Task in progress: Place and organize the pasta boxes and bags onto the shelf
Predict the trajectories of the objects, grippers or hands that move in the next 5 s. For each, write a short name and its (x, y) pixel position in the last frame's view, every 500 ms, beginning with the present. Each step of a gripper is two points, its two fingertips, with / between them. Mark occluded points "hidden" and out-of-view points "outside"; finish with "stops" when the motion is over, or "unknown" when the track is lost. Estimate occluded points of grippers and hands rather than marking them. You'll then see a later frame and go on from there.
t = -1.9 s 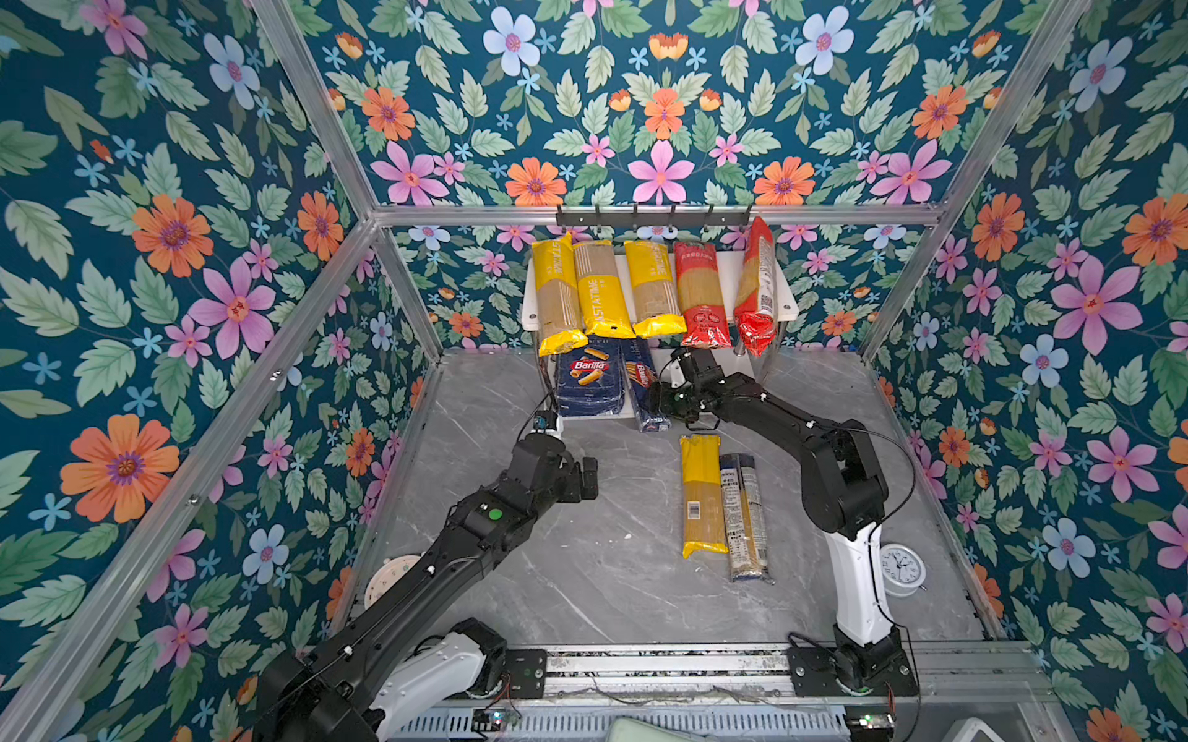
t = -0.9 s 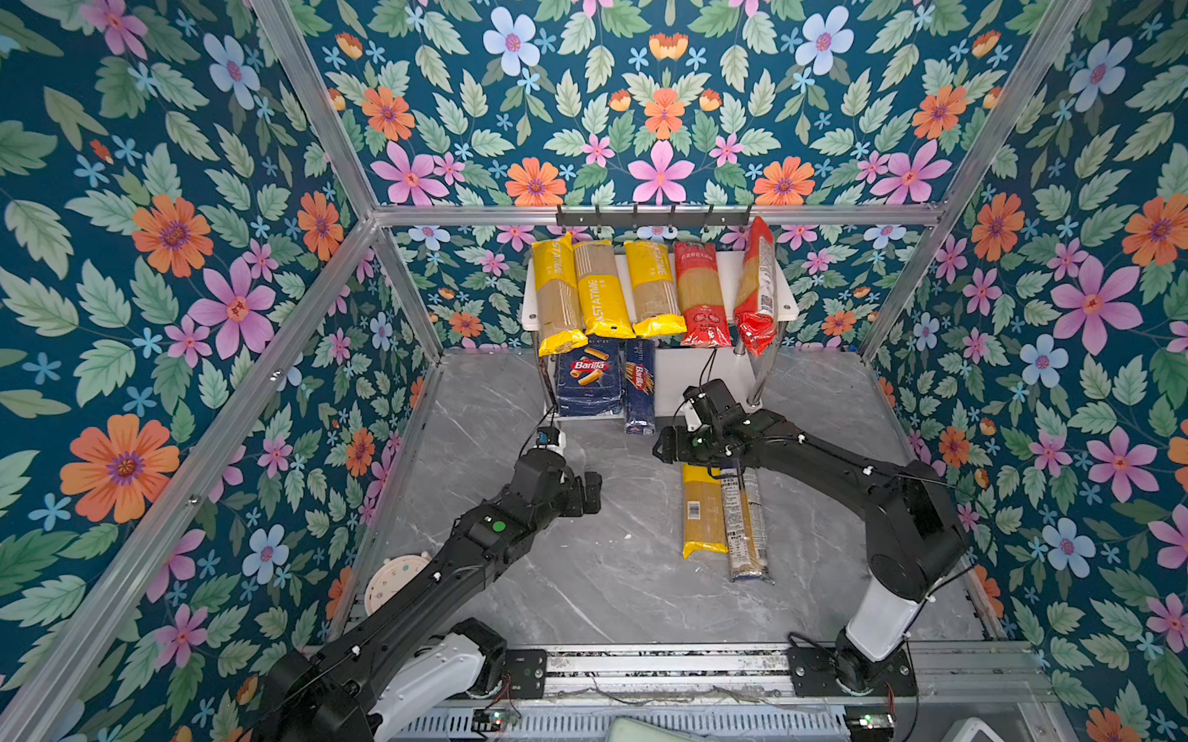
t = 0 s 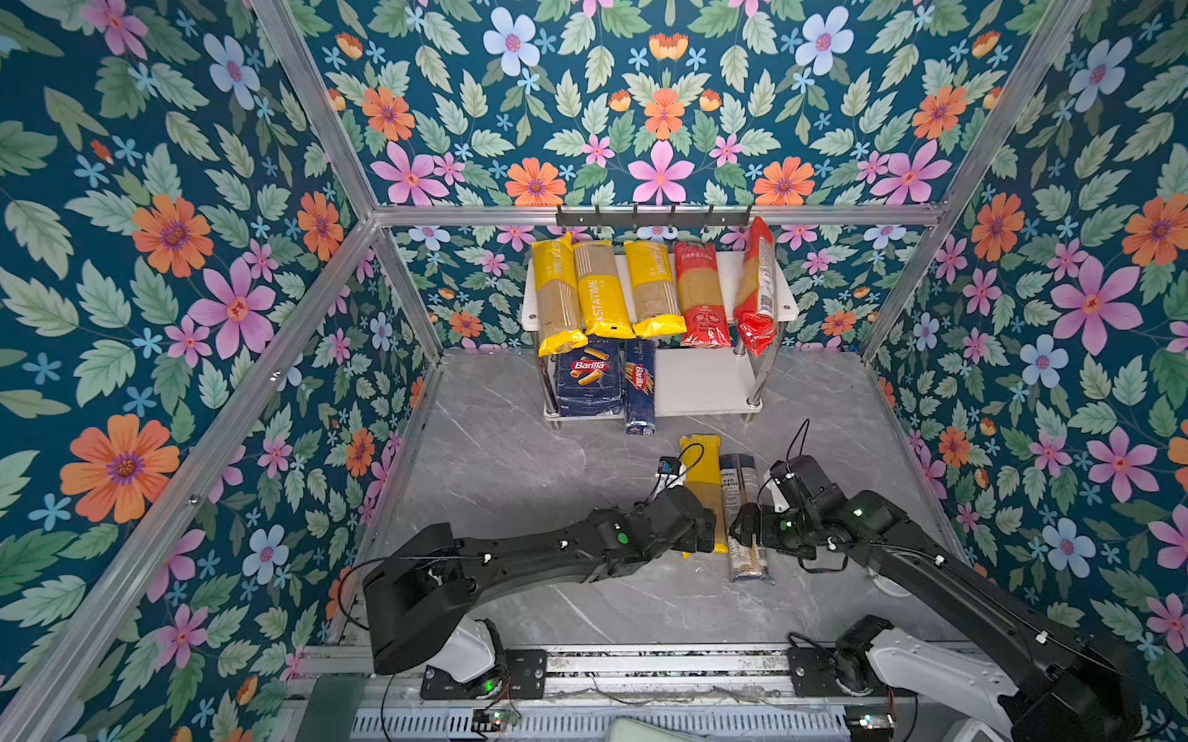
robot's left gripper: (666, 512)/(714, 519) (661, 521)/(709, 523) (631, 526)/(680, 527) (603, 519)/(646, 517) (594, 510)/(639, 507) (589, 505)/(635, 503) (585, 505)/(630, 502) (581, 501)/(627, 498) (581, 498)/(627, 495) (588, 487)/(635, 484) (592, 482)/(639, 480)
robot's right gripper: (731, 533)/(773, 543) (737, 549)/(779, 562) (715, 525)/(754, 538) (687, 511)/(723, 525) (686, 512)/(726, 525) (685, 519)/(725, 525) (700, 524)/(721, 527) (689, 524)/(708, 528) (695, 519)/(710, 526) (702, 502)/(715, 512) (699, 502)/(710, 512)

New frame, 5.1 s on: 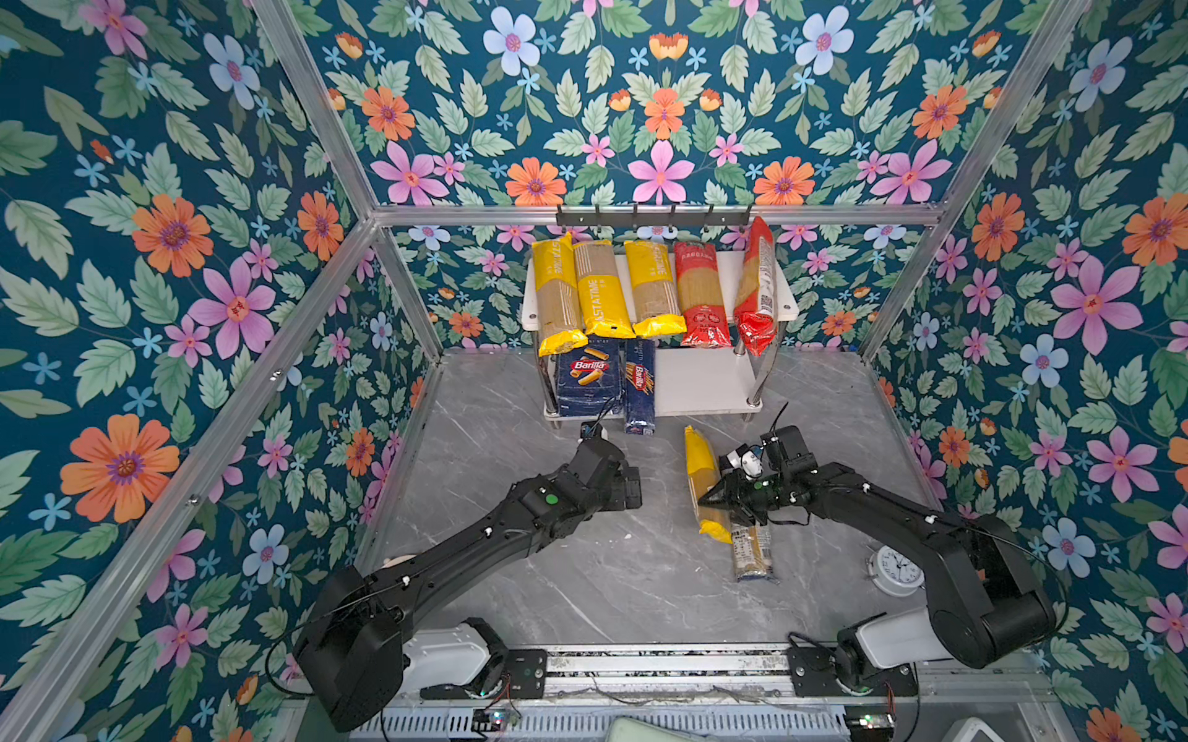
yellow spaghetti bag: (705, 484) (704, 467) (695, 432) (684, 403) (677, 386) stops
robot's left gripper: (591, 482)/(638, 480) (586, 482)/(634, 479) (579, 472)/(628, 471) (578, 453)/(629, 456) (564, 446)/(615, 450) (558, 446)/(610, 449) (562, 451)/(613, 455) (563, 460)/(613, 461) (563, 471)/(612, 470) (580, 474)/(627, 475) (587, 473)/(634, 475)
robot's right gripper: (700, 502)/(710, 512) (699, 489)/(709, 498) (690, 446)/(700, 455) (680, 413)/(690, 421) (674, 397)/(684, 405) (670, 393)/(689, 409) (682, 412)/(701, 428) (694, 439)/(716, 454) (722, 477)/(748, 492) (741, 542)/(780, 556) (751, 572)/(793, 580)

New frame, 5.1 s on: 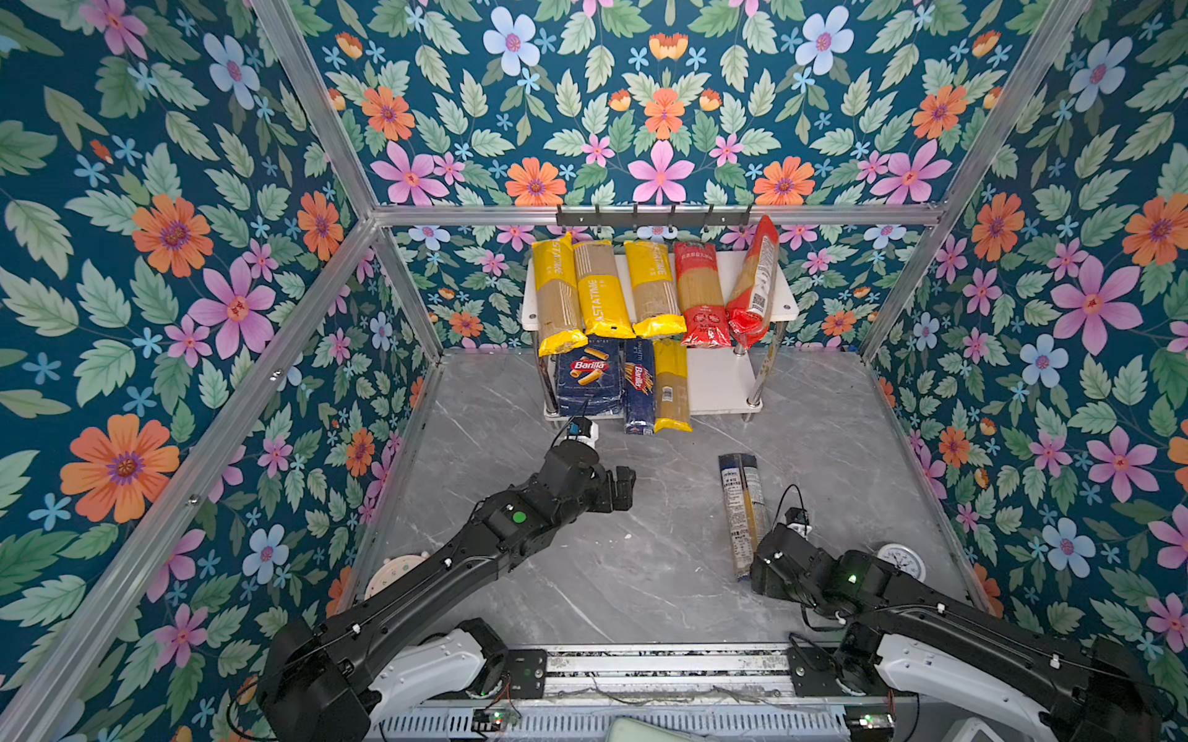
clear spaghetti bag with dark end: (744, 516) (744, 516) (744, 516) (744, 516) (744, 515) (742, 512) (737, 512) (734, 497) (725, 467) (716, 433) (707, 400)
robot's left gripper: (587, 473)/(634, 475) (584, 474)/(632, 477) (585, 483)/(632, 485) (607, 493)/(653, 498) (620, 493)/(665, 501) (611, 490)/(657, 497) (591, 490)/(638, 496) (583, 482)/(631, 489) (579, 475)/(628, 484) (581, 459)/(629, 469) (577, 446)/(623, 454)
robot's right gripper: (752, 572)/(794, 580) (746, 561)/(787, 569) (738, 561)/(778, 568) (733, 553)/(772, 559) (738, 551)/(771, 557) (739, 549)/(753, 552) (733, 547)/(748, 548) (734, 530)/(749, 531) (728, 499)/(743, 500) (726, 457)/(740, 458) (709, 405)/(721, 406)

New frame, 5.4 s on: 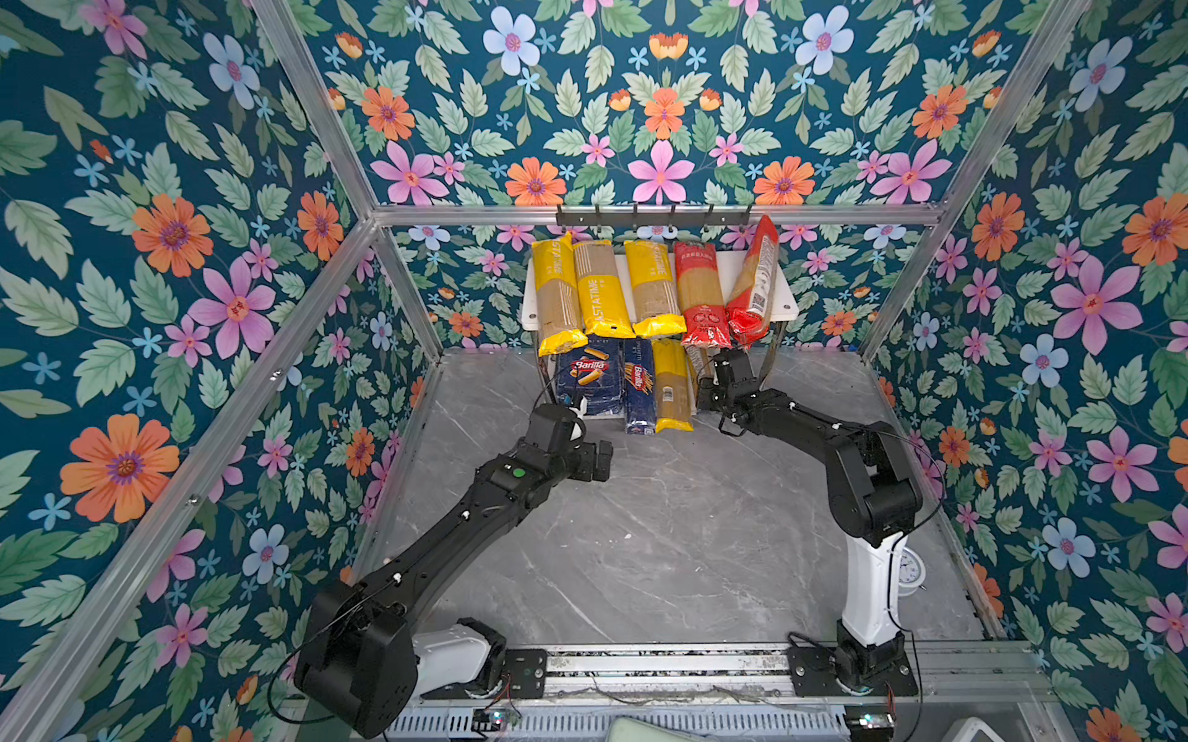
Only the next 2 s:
robot's left gripper: (565, 443)/(610, 450) (566, 440)/(610, 447) (562, 442)/(607, 450) (525, 454)/(574, 457) (480, 459)/(531, 454)
robot's right gripper: (702, 388)/(716, 390) (700, 389)/(732, 393) (716, 410)/(752, 415) (749, 437)/(797, 442) (783, 479)/(836, 479)

